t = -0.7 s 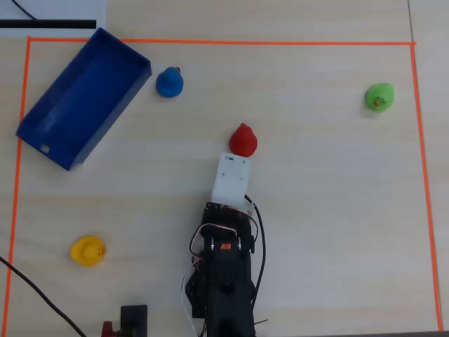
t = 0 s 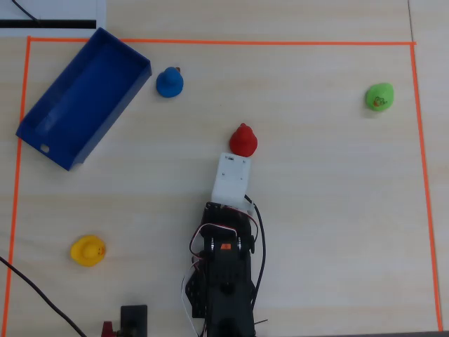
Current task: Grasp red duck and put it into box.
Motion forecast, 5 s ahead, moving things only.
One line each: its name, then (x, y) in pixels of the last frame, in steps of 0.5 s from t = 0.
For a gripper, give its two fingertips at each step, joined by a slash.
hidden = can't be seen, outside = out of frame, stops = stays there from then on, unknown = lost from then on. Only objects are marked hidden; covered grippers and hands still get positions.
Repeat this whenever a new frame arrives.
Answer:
red duck: (243, 141) (243, 141) (243, 141) (243, 141) (243, 141) (244, 141) (247, 143) (249, 144) hidden hidden (100, 104)
black robot gripper: (224, 209)/(230, 210) (224, 209)/(230, 210) (224, 209)/(230, 210) (216, 195)/(234, 203) (212, 156)/(250, 172) (229, 119)/(269, 133) (233, 129)/(265, 142) (236, 139)/(261, 152) (106, 120)/(132, 128) (86, 101)/(112, 109) (133, 97)/(159, 108)

